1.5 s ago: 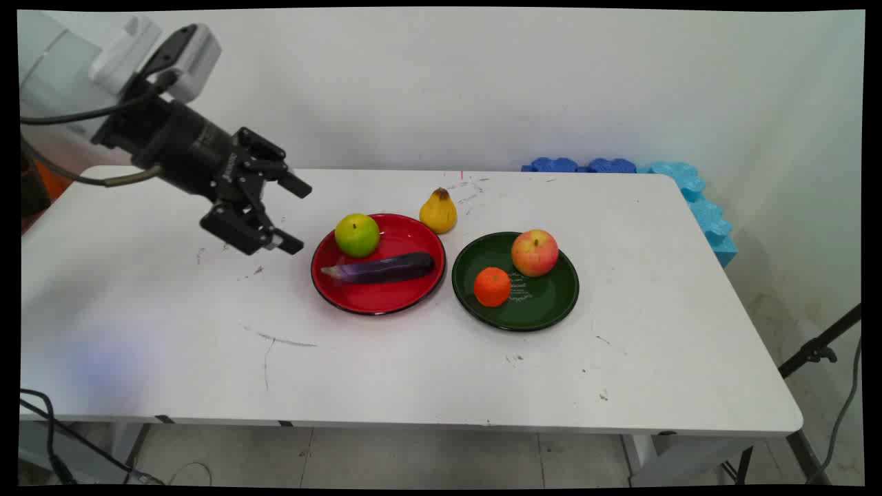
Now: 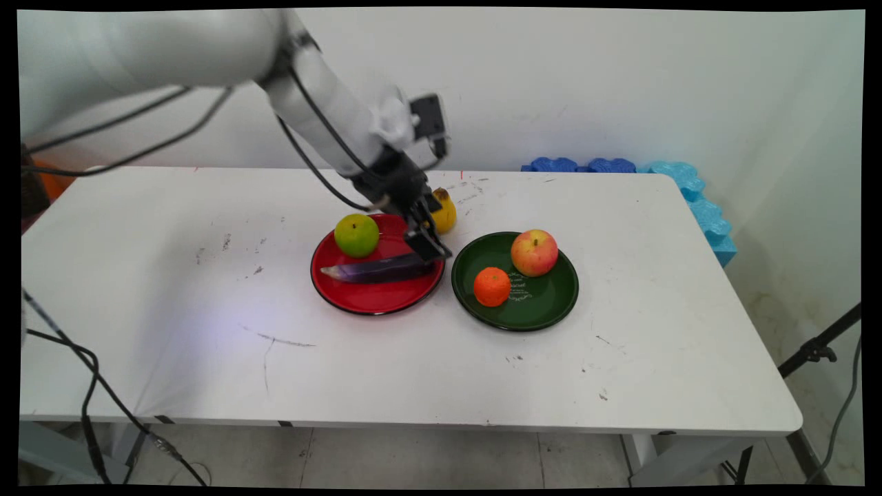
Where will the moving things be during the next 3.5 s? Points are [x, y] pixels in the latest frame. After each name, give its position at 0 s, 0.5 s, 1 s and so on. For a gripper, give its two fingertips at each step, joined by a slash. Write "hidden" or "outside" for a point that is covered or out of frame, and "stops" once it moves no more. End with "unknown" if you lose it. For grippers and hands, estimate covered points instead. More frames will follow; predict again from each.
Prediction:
small orange: [492, 287] [492, 287] [493, 287] [496, 290] [479, 299] [462, 308] [452, 317] [453, 327]
black robot gripper: [442, 259]/[440, 207] [473, 287]/[466, 238] [492, 298]/[483, 257] [503, 302]/[494, 271] [486, 312]/[477, 278] [468, 322]/[461, 285] [458, 332]/[451, 294] [459, 341]/[452, 307]

